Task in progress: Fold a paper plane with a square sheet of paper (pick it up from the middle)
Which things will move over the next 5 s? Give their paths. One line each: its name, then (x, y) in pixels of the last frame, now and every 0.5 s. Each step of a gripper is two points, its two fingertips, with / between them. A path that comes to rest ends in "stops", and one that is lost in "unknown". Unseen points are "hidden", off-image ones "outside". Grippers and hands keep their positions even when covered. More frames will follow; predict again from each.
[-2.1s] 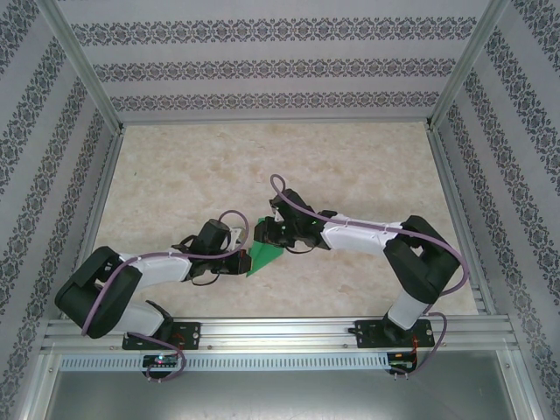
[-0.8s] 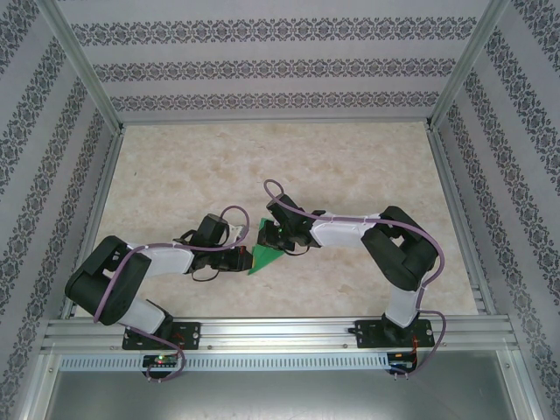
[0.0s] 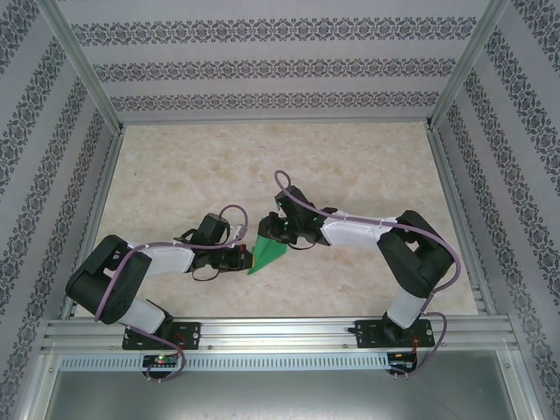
robot's left gripper: (253, 264)/(253, 264) (254, 264)/(254, 264) (255, 265)/(255, 265) (254, 265)/(255, 264) (253, 266)/(255, 266) (254, 265)/(254, 265) (252, 270)/(257, 269) (250, 262)/(253, 261) (244, 251)/(246, 251) (258, 256)/(259, 255) (258, 269)/(260, 268)

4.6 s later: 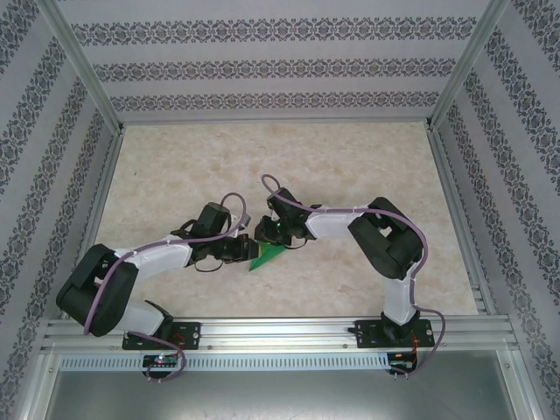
robot's left gripper: (259, 255)/(261, 255) (258, 271)/(260, 270) (258, 260)/(260, 259) (257, 263)/(260, 262) (248, 259)/(254, 258) (252, 266)/(255, 265) (253, 266)/(256, 265) (254, 266)/(257, 265) (254, 263)/(257, 262) (255, 262)/(256, 262) (247, 253)/(253, 252)

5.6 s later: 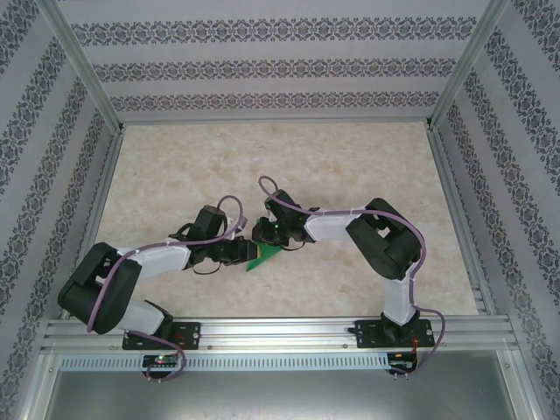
robot's left gripper: (256, 257)/(260, 255) (260, 263)/(263, 261) (260, 264)/(262, 264) (260, 266)/(260, 265) (260, 266)/(260, 266) (260, 266)/(260, 266) (260, 266)/(260, 266) (260, 266)/(260, 266) (260, 266)/(260, 266) (254, 268)/(254, 268) (249, 276)/(250, 276)
robot's right gripper: (254, 240)/(257, 241) (253, 240)/(257, 241) (253, 240)/(256, 241) (254, 238)/(257, 239) (255, 236)/(258, 238) (260, 230)/(264, 232) (273, 216)/(278, 218) (283, 206)/(287, 208) (265, 235)/(265, 235) stops

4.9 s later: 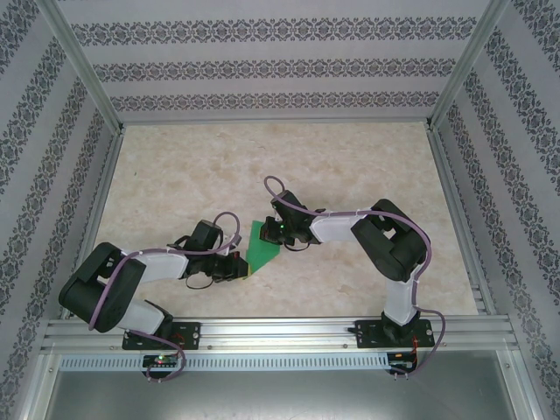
robot's left gripper: (249, 276)/(250, 276) (242, 288)/(242, 288) (252, 255)/(253, 255) (256, 261)/(257, 260) (255, 265)/(256, 264) (255, 266)/(255, 266) (254, 266)/(255, 266) (254, 267)/(255, 266) (254, 267)/(255, 267) (253, 268)/(255, 267) (245, 286)/(247, 285)
robot's right gripper: (263, 237)/(263, 237) (262, 237)/(263, 237) (262, 237)/(262, 237) (261, 236)/(262, 237) (260, 242)/(262, 242) (259, 243)/(261, 244) (275, 220)/(277, 221) (269, 236)/(271, 237) (266, 225)/(269, 226) (260, 243)/(261, 243) (260, 243)/(262, 243)

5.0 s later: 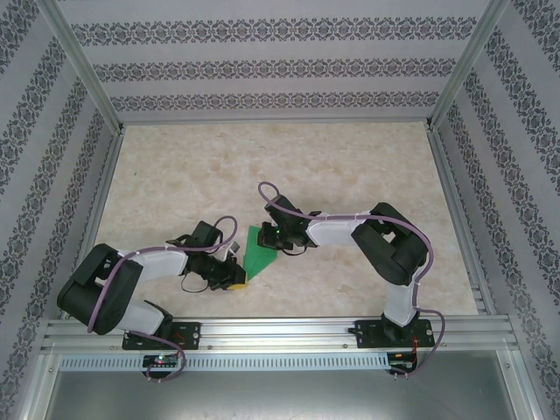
robot's left gripper: (245, 286)/(247, 285) (246, 268)/(248, 267) (257, 257)/(259, 256) (255, 255)/(259, 253) (255, 257)/(257, 255) (254, 268)/(255, 267) (249, 277)/(251, 276) (241, 275)/(244, 274) (242, 260)/(247, 259) stops
robot's right gripper: (260, 243)/(262, 243) (260, 242)/(262, 243) (258, 241)/(260, 241) (262, 241)/(264, 242) (262, 241)/(265, 241) (257, 242)/(261, 243) (257, 242)/(260, 243) (257, 239)/(262, 240) (269, 249)/(280, 253) stops

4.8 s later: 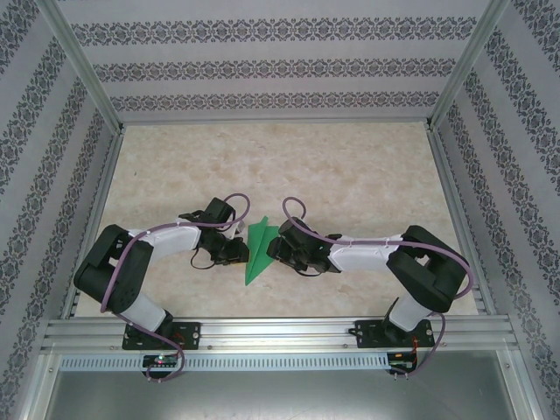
green folded paper: (260, 247) (260, 247) (260, 246) (259, 245) (257, 244) (270, 235) (295, 231) (287, 243) (273, 252) stops
robot's left gripper: (243, 262)/(247, 262) (244, 263)/(248, 262) (245, 263)/(249, 262) (253, 263)/(256, 262) (252, 264)/(255, 263) (244, 247)/(248, 246) (224, 240)/(230, 239) (195, 240)/(202, 237) (187, 240)/(199, 235) (215, 244)/(227, 239) (225, 253)/(237, 249)
robot's right gripper: (271, 252)/(283, 258) (269, 251)/(279, 257) (262, 245)/(271, 251) (257, 246)/(265, 251) (256, 248)/(259, 250) (265, 243)/(266, 243) (315, 225)/(318, 224) (280, 248)/(283, 246) (255, 251)/(276, 248) (275, 255)/(279, 255) (275, 261)/(277, 261)

